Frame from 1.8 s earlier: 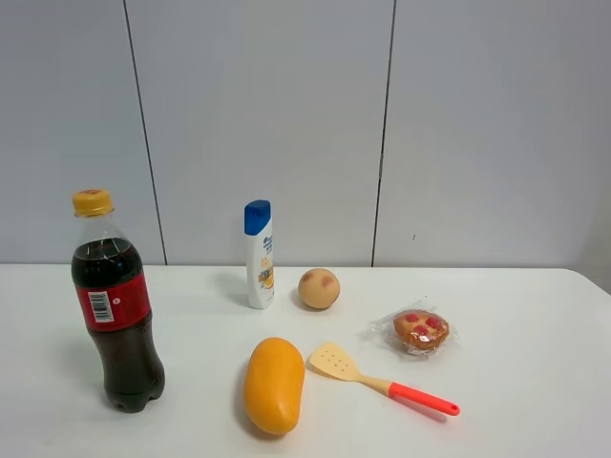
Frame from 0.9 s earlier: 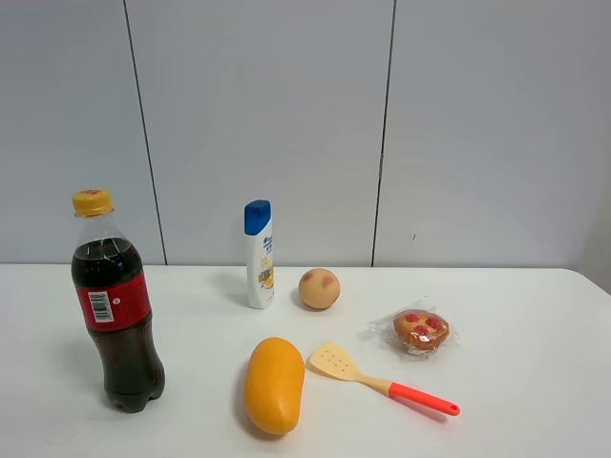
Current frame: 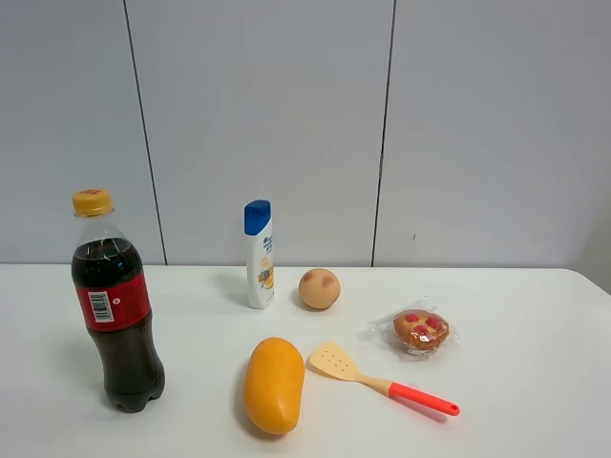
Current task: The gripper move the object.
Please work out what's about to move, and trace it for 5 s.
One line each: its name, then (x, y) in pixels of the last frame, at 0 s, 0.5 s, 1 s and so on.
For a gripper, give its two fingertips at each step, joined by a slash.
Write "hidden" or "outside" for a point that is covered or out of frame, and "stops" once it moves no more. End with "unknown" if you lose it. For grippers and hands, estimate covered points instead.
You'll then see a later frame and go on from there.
black robot gripper: outside outside outside (48, 62)/(137, 37) (161, 79)/(249, 62) (273, 131)/(360, 138) (321, 185)/(400, 200) (325, 196)/(398, 205) (313, 230)/(377, 246) (308, 260)/(360, 279) (295, 267)/(336, 280)

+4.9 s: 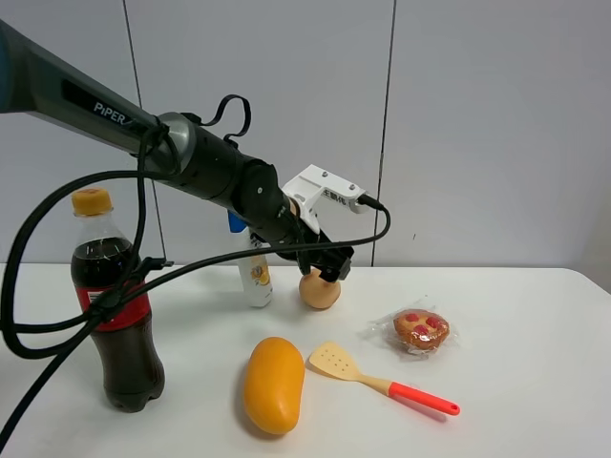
round tan bun with brown spots: (319, 288) (319, 288) (319, 288) (319, 288) (319, 288) (319, 290) (336, 247) (350, 192) (326, 106) (190, 101) (151, 156)
black robot gripper: (295, 265)/(335, 279) (298, 277)/(338, 290) (300, 284)/(340, 298) (302, 290)/(341, 304) (304, 295)/(342, 309) (312, 299)/(330, 307) (328, 248)/(341, 253) (344, 187)/(354, 187) (327, 106)/(338, 93) (192, 103)/(201, 91) (152, 158)/(161, 147)

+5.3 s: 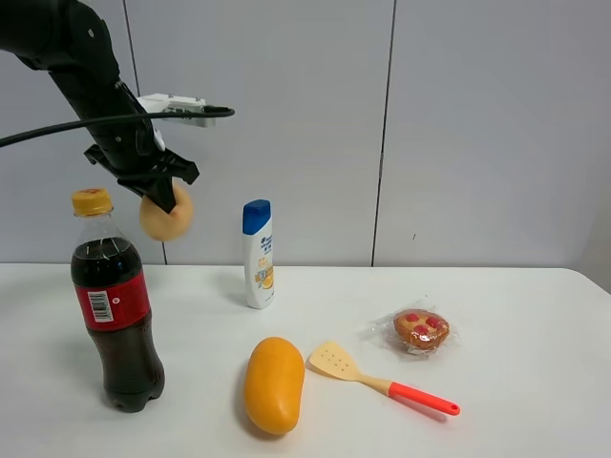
round tan bun with brown spots: (166, 211) (172, 255) (173, 283) (173, 295) (174, 301) (175, 312) stops
black robot gripper: (168, 212)/(176, 202) (175, 255)/(182, 246) (175, 282)/(183, 273) (175, 294)/(183, 285) (170, 293)/(190, 289) (151, 284)/(207, 295) (148, 279)/(205, 290) (139, 185)/(201, 192) (35, 70)/(55, 74) outside outside

